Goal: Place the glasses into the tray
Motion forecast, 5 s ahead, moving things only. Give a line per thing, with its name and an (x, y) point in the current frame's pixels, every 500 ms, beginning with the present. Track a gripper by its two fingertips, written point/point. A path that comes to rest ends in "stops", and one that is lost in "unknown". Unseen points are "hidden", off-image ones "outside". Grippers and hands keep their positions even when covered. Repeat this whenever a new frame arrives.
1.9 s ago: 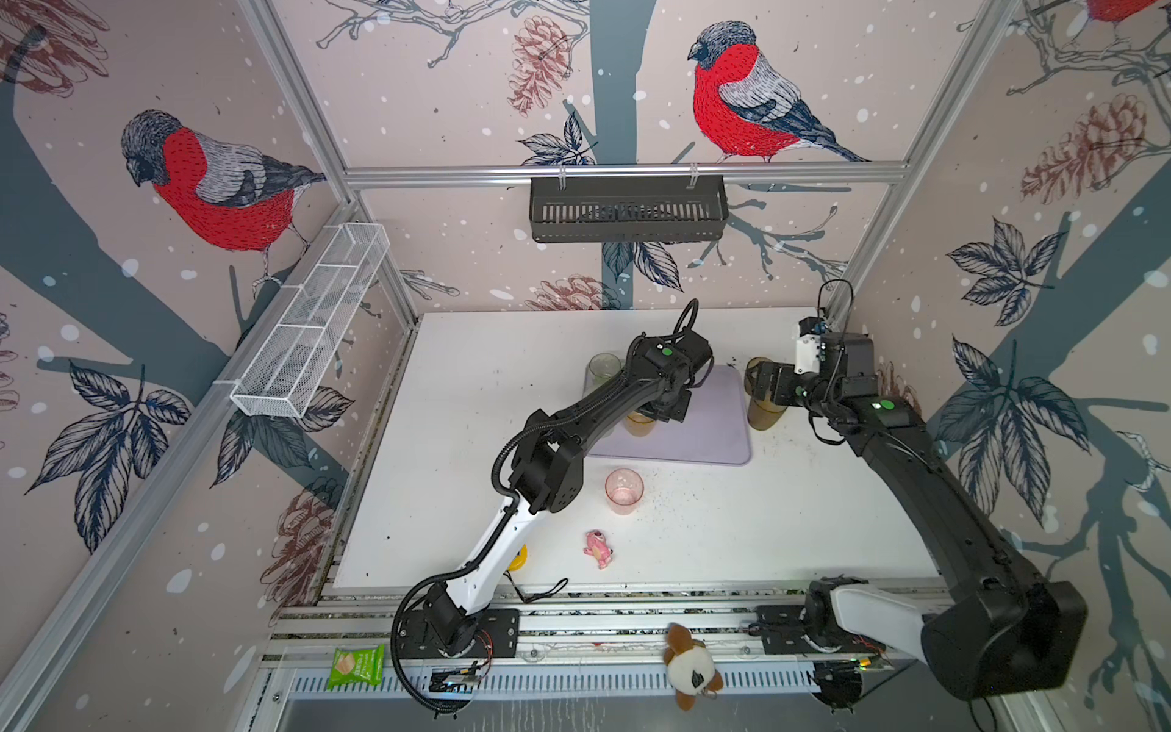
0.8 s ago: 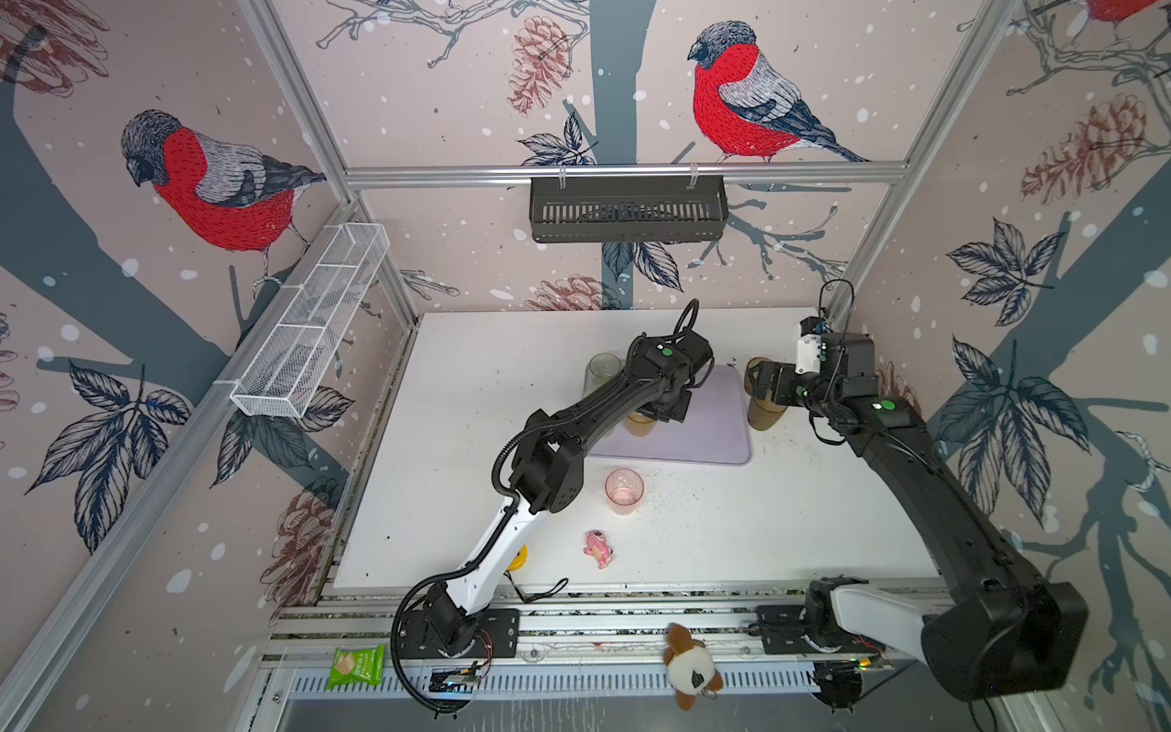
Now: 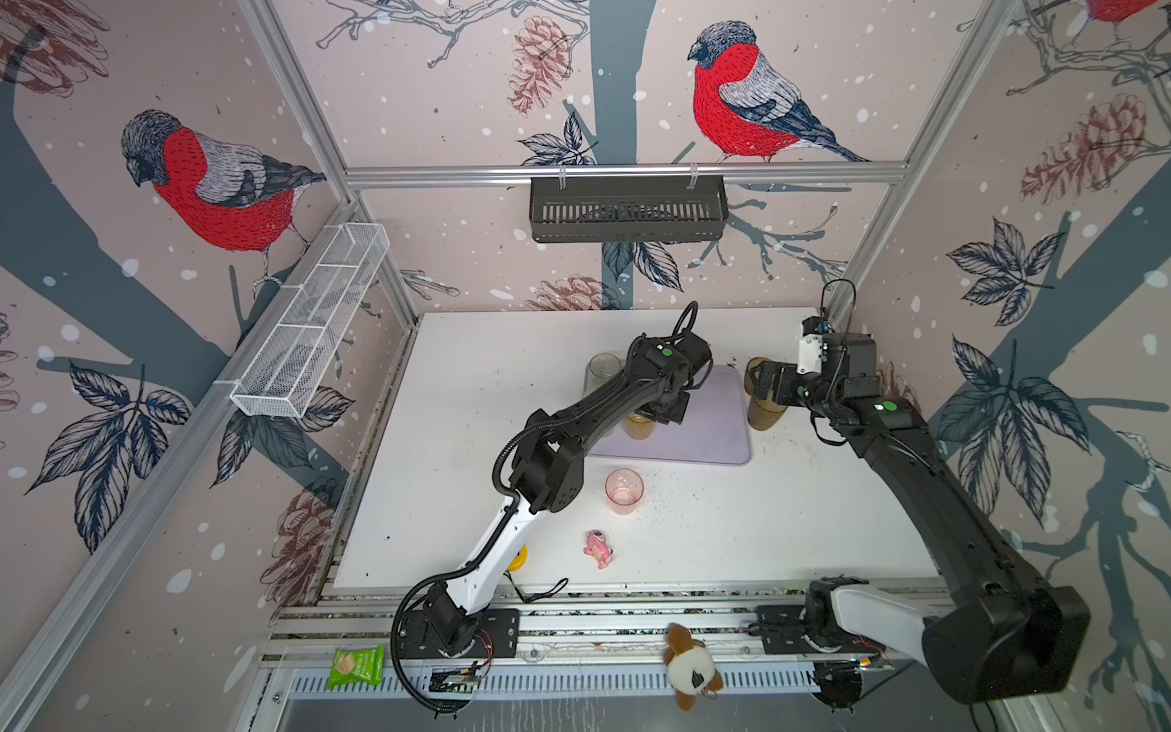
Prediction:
robot's left gripper: (656, 416)/(661, 417) (653, 415)/(664, 419) (652, 400)/(674, 406) (649, 384)/(687, 392) (633, 388)/(682, 394) (607, 398)/(657, 404) (560, 420)/(610, 423) (546, 441)/(593, 443) (538, 457)/(585, 459) (534, 476)/(580, 476) (534, 489)/(579, 487)
robot's right gripper: (753, 370)/(797, 375) (753, 370)/(797, 376) (753, 369)/(797, 374) (751, 369)/(794, 374) (737, 374)/(779, 378) (721, 380)/(762, 385) (687, 390)/(729, 396) (655, 409)/(699, 416) (640, 444)/(683, 446) (632, 467)/(666, 462) (632, 474)/(655, 470)

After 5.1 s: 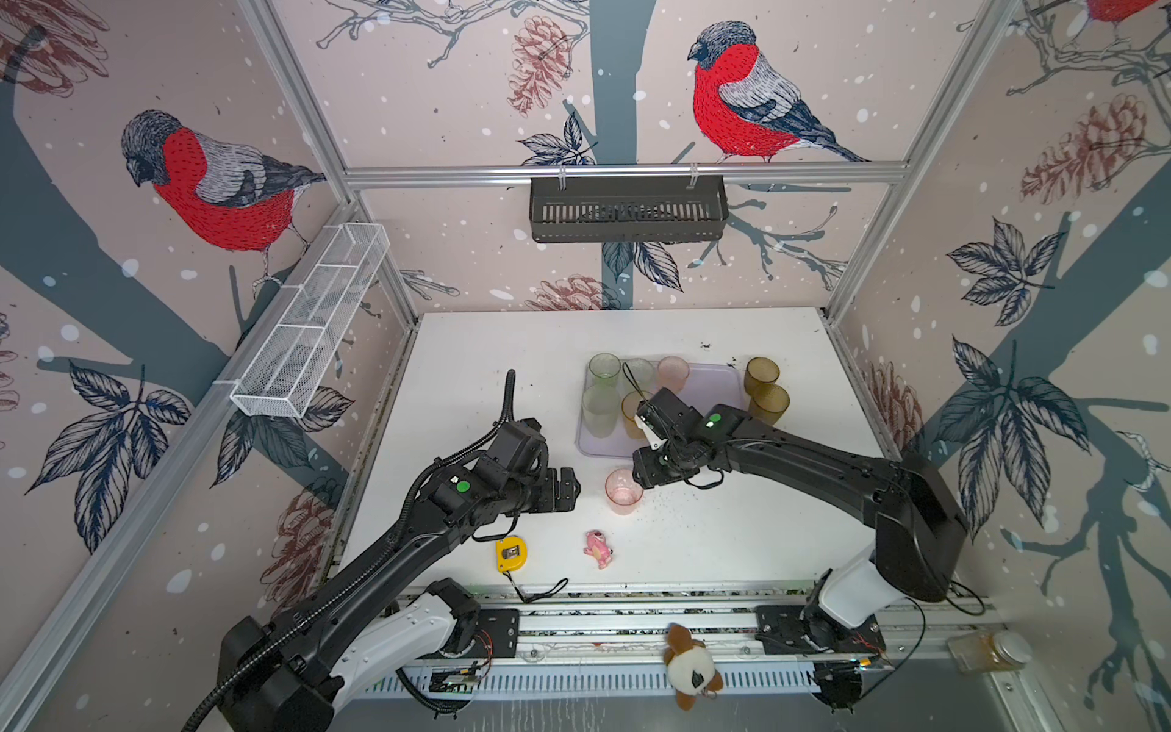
pink glass: (624, 490) (624, 490) (624, 490) (624, 490) (622, 490) (622, 491) (622, 492) (626, 492) (637, 486) (659, 474) (676, 458)
robot's left gripper: (534, 491)/(578, 489) (534, 498)/(578, 496) (533, 500)/(577, 497) (533, 500)/(578, 496) (533, 501)/(577, 497) (533, 501)/(577, 498) (533, 501)/(577, 498) (533, 501)/(577, 498) (537, 494)/(581, 492) (555, 483)/(596, 486) (566, 471)/(605, 476)
robot's right gripper: (632, 475)/(654, 471) (633, 480)/(650, 476) (633, 481)/(646, 477) (632, 482)/(641, 479) (631, 483)/(638, 481) (631, 483)/(637, 482) (633, 483)/(636, 482) (637, 482)/(638, 482) (648, 479)/(649, 478) (672, 468)/(673, 468) (697, 453)/(698, 453)

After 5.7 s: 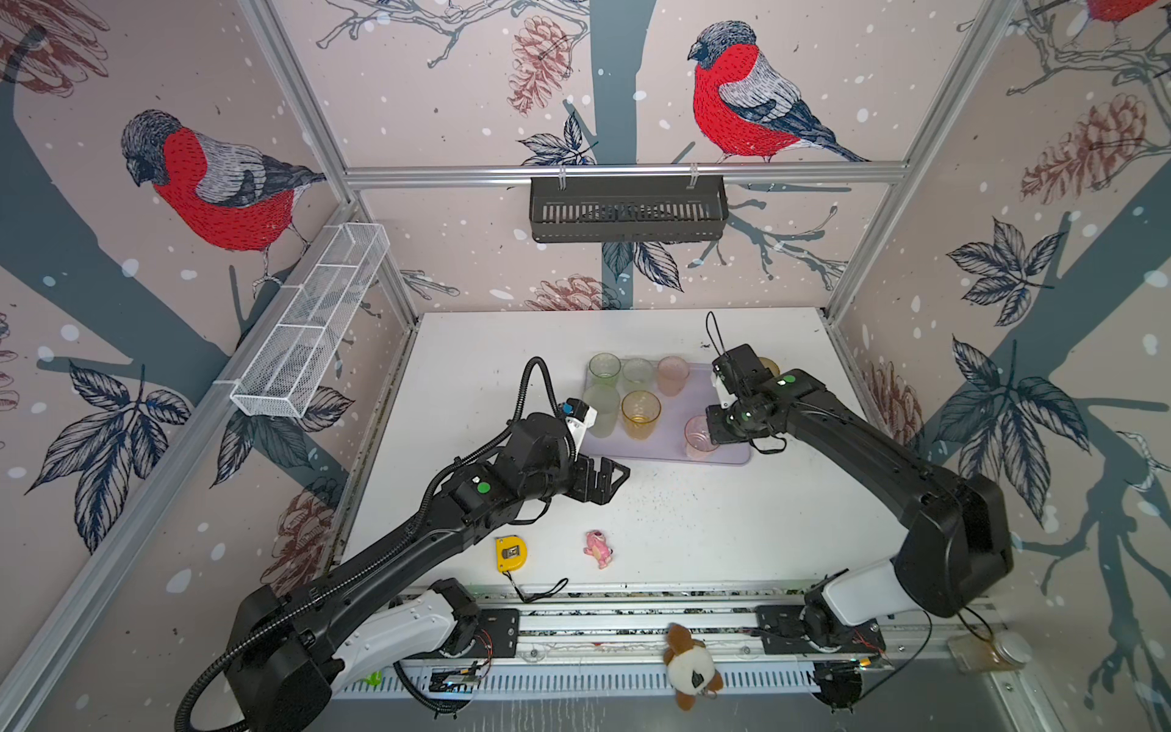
pink glass: (701, 436) (701, 423) (697, 415) (691, 412) (684, 412) stops
robot's left gripper: (590, 460)/(628, 473) (595, 449)/(634, 462) (603, 443)/(641, 455) (602, 439)/(641, 450) (602, 439)/(641, 450) (600, 440)/(639, 451) (598, 441)/(637, 452) (597, 442)/(636, 453) (596, 443)/(635, 453) (596, 441)/(635, 452) (603, 433)/(642, 445)
robot's right gripper: (716, 430)/(717, 430) (716, 417)/(718, 417) (713, 410)/(715, 410) (705, 404)/(706, 404) (699, 406)/(700, 406) (693, 408)/(694, 408) (692, 410)/(693, 410) (690, 410)/(693, 410) (685, 409)/(696, 408) (687, 397)/(704, 395) (700, 382)/(720, 382)

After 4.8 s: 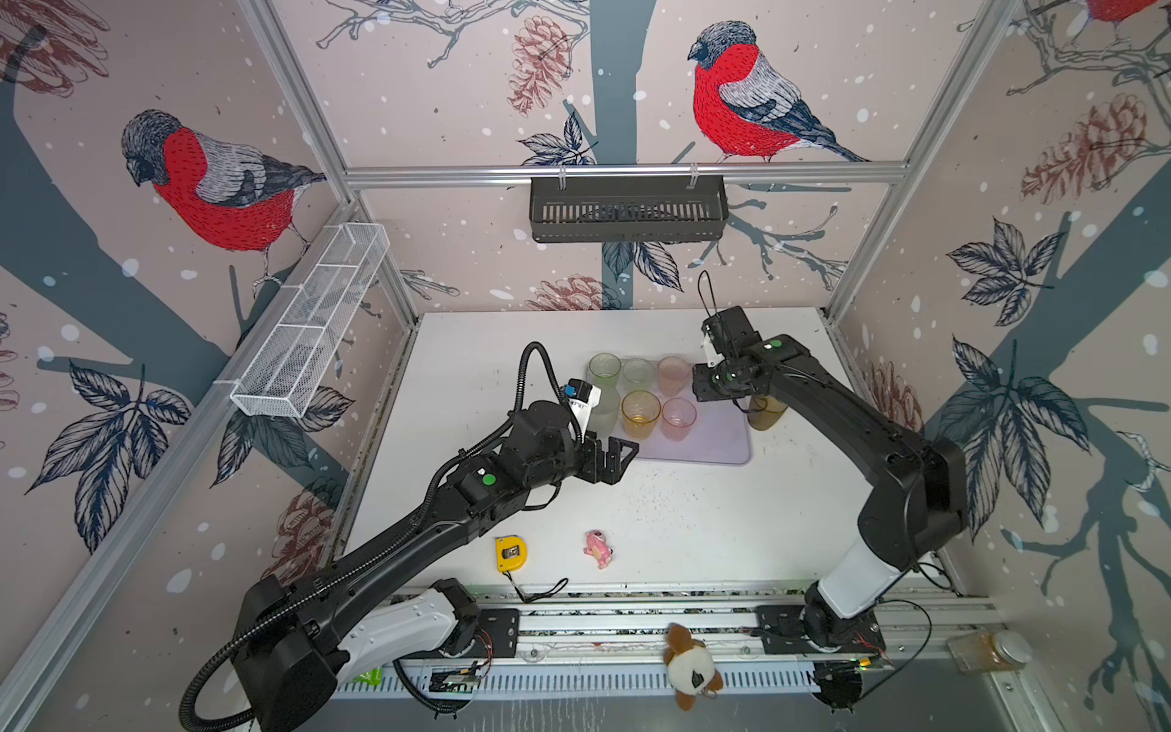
robot's left gripper: (598, 436)/(637, 448) (615, 431)/(654, 445) (649, 430)/(690, 448) (666, 417)/(708, 438) (676, 410)/(717, 433) (686, 398)/(728, 420) (690, 390)/(731, 410) stops
robot's right gripper: (693, 386)/(712, 385) (716, 374)/(736, 375) (743, 364)/(763, 366) (763, 357)/(782, 361) (776, 359)/(795, 363) (784, 363)/(802, 368) (778, 361)/(796, 366) (775, 363)/(791, 368) (775, 365)/(787, 368) (774, 365)/(781, 367) (772, 364)/(777, 365)

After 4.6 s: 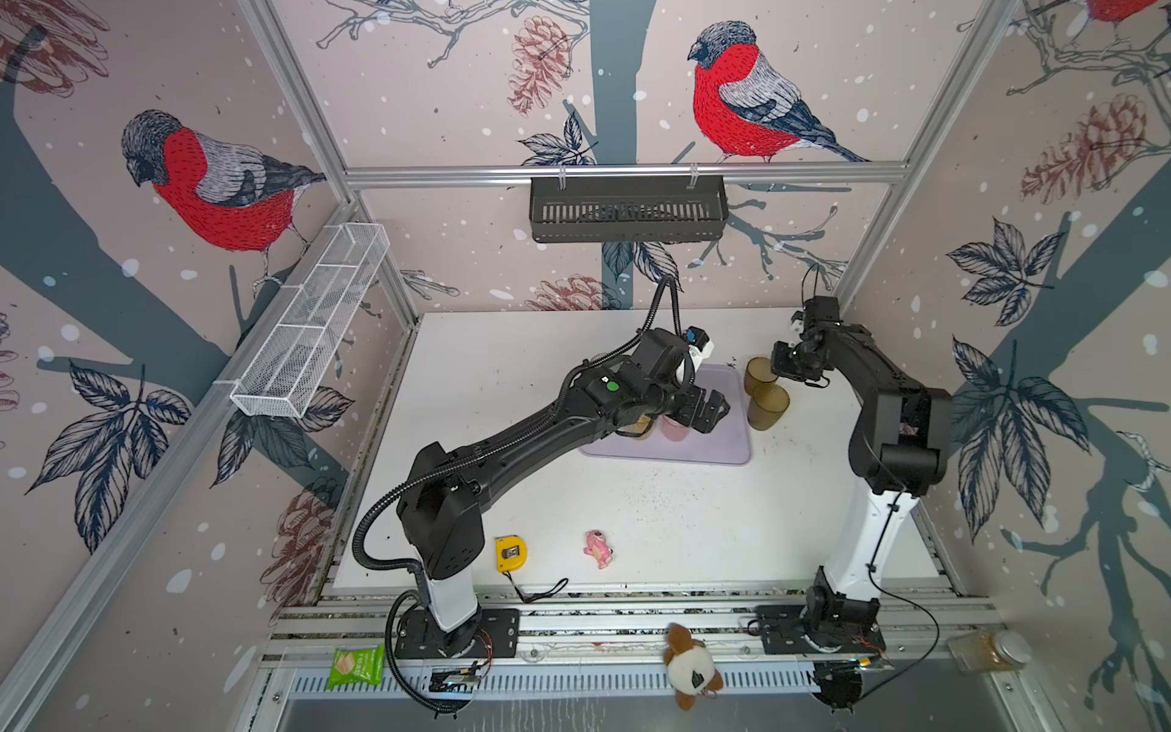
brown glass: (759, 377) (758, 375) (758, 373) (758, 370) (752, 358) (732, 353) (720, 359) (715, 368) (714, 374) stops
robot's left gripper: (687, 389)/(728, 409) (686, 387)/(726, 407) (684, 388)/(725, 408) (681, 391)/(722, 410) (678, 393)/(719, 412) (671, 397)/(712, 414) (661, 399)/(703, 415) (655, 402)/(699, 417) stops
robot's right gripper: (774, 365)/(781, 367) (772, 363)/(776, 364) (774, 363)/(776, 363) (775, 361)/(776, 362) (771, 349)/(772, 350) (748, 340)/(749, 340) (733, 348)/(735, 348) (730, 357)/(731, 357) (729, 364)/(730, 364) stops

